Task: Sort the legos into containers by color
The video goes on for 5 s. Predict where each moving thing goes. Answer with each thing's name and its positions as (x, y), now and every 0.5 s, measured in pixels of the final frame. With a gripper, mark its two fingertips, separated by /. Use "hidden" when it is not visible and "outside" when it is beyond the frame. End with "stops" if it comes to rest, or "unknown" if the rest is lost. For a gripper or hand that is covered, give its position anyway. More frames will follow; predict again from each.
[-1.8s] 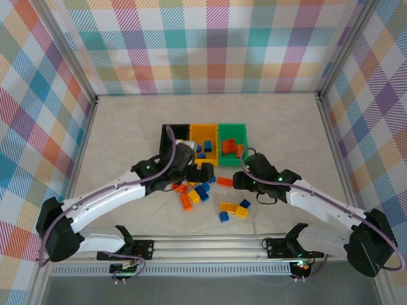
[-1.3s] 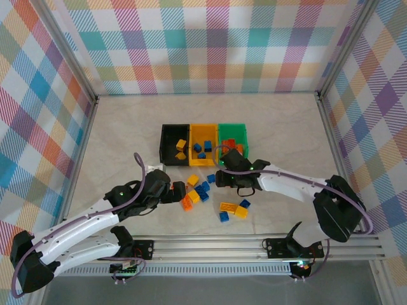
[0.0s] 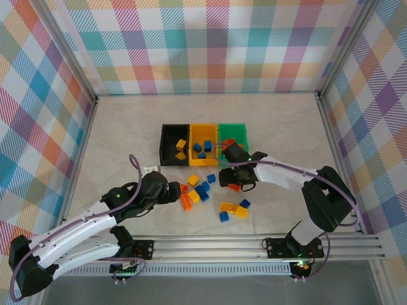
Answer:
long orange brick: (233, 186) (235, 187) hidden (235, 173) hidden (229, 144) stops
robot's left gripper: (152, 190)/(175, 187) (150, 193)/(173, 189) (150, 192)/(173, 189) (150, 192)/(173, 189) (150, 191)/(173, 187) (161, 191)/(181, 191) (170, 188)/(186, 188) (160, 187)/(180, 186) (162, 188)/(181, 188) (165, 187)/(178, 186) (194, 152)/(207, 152)
robot's right gripper: (224, 181)/(242, 179) (228, 188)/(242, 184) (231, 186)/(239, 184) (232, 177)/(239, 176) (223, 147)/(234, 148) (221, 155)/(237, 155) (225, 163)/(241, 163) (225, 163)/(241, 163) (225, 163)/(242, 163) (226, 162)/(242, 163) (236, 169)/(252, 170)

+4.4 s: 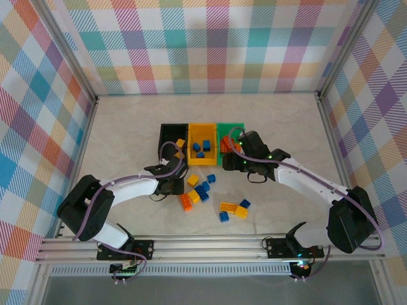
small blue brick: (245, 204) (245, 204) (245, 204) (245, 204) (245, 204) (245, 200) (245, 194) (201, 151) stops
robot's left gripper: (165, 187)/(178, 187) (183, 161)/(196, 160) (220, 135)/(233, 136) (222, 131)/(244, 132) (186, 164)/(209, 164) (165, 179)/(188, 179) (155, 182)/(178, 181) (152, 191)/(176, 190) (164, 193)/(185, 194) (184, 178)/(199, 182) (188, 179)/(194, 181)
robot's right gripper: (226, 162)/(242, 163) (233, 166)/(249, 167) (241, 175)/(258, 177) (242, 182)/(258, 185) (240, 200)/(256, 206) (242, 203)/(251, 208) (230, 171)/(237, 173) (196, 144)/(204, 143) (194, 135)/(209, 134) (209, 145)/(226, 146) (213, 147)/(230, 148)

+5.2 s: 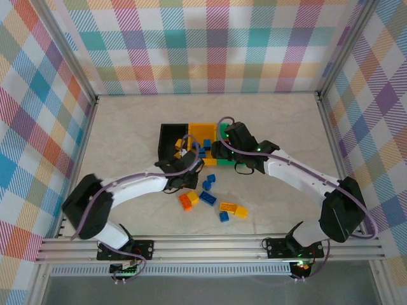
long blue brick: (208, 198) (208, 198) (208, 198) (208, 198) hidden hidden hidden (196, 150) stops
small yellow brick: (193, 198) (193, 198) (193, 198) (193, 198) (193, 198) (193, 198) (193, 198) (193, 198) (193, 198) (195, 200) (202, 201)
robot's left gripper: (185, 176)/(192, 178) (166, 147)/(173, 146) (164, 138)/(184, 135) (155, 163)/(177, 158) (145, 177)/(168, 171) (144, 177)/(166, 170) (148, 180)/(170, 174) (152, 185)/(174, 180) (174, 190)/(193, 191) (190, 193)/(205, 196) (200, 190)/(217, 195)
robot's right gripper: (215, 149)/(232, 150) (223, 156)/(240, 158) (224, 167)/(241, 168) (203, 197)/(217, 192) (205, 202)/(216, 195) (208, 203)/(213, 199) (201, 164)/(207, 162) (193, 143)/(204, 141) (211, 154)/(226, 154) (223, 164)/(239, 164) (225, 163)/(242, 163)

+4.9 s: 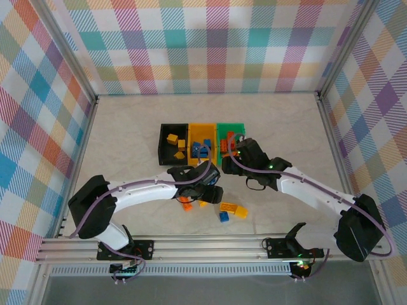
small yellow brick: (202, 201) hidden hidden hidden (174, 150) hidden (170, 152) (170, 152) (170, 152) hidden hidden
robot's left gripper: (203, 192)/(218, 196) (194, 195)/(209, 200) (195, 195)/(205, 199) (168, 152)/(178, 152) (166, 138)/(182, 138) (164, 153)/(187, 150) (172, 198)/(193, 200) (176, 202)/(186, 204) (187, 188)/(194, 189) (226, 143)/(233, 144) (223, 137)/(242, 141)
robot's right gripper: (225, 163)/(242, 163) (227, 164)/(244, 164) (229, 162)/(247, 162) (230, 163)/(247, 163) (230, 167)/(247, 167) (228, 177)/(244, 178) (229, 192)/(245, 192) (231, 190)/(247, 190) (237, 187)/(254, 188) (240, 191)/(257, 192) (239, 191)/(256, 192)

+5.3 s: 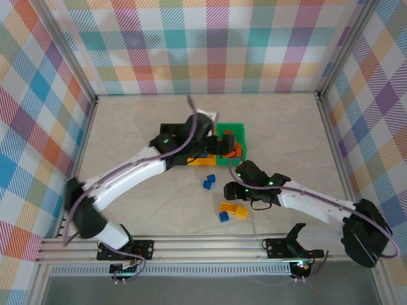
small blue brick: (207, 185) hidden hidden hidden (203, 152) (203, 152) (203, 152) hidden (205, 152) stops
robot's left gripper: (206, 136)/(230, 140) (155, 178)/(178, 177) (147, 181)/(171, 179) (145, 188)/(168, 186) (147, 192)/(170, 189) (146, 193)/(170, 190) (147, 194)/(170, 191) (147, 194)/(170, 191) (151, 195)/(174, 193) (157, 194)/(180, 193) (163, 192)/(185, 192)
robot's right gripper: (228, 193)/(244, 192) (203, 184)/(218, 185) (205, 183)/(213, 185) (201, 167)/(208, 167) (194, 141)/(204, 141) (198, 155)/(214, 153) (202, 181)/(218, 177) (205, 176)/(212, 174) (195, 143)/(202, 141) (196, 141)/(212, 138) (232, 204)/(250, 203)

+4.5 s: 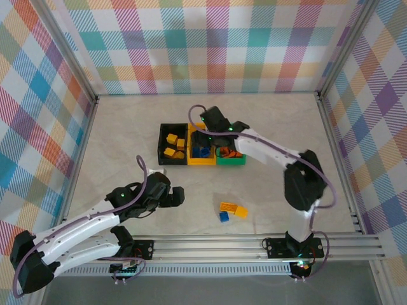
small yellow brick: (241, 212) (241, 212) (241, 212) hidden hidden hidden hidden (169, 143) (169, 143) (169, 143) hidden
robot's left gripper: (157, 194)/(179, 193) (162, 192)/(185, 192) (164, 192)/(187, 192) (163, 193)/(186, 193) (159, 191)/(182, 191) (146, 195)/(170, 194) (154, 197)/(177, 197) (202, 187)/(221, 195) (218, 196)/(231, 205) (221, 201)/(226, 204) (180, 154)/(186, 155)
robot's right gripper: (196, 140)/(212, 138) (232, 204)/(249, 202) (232, 213)/(250, 215) (236, 214)/(249, 216) (225, 192)/(235, 192) (177, 148)/(186, 146) (169, 134)/(184, 132) (219, 148)/(238, 149) (247, 166)/(266, 169) (249, 165)/(269, 168) (243, 166)/(261, 169)

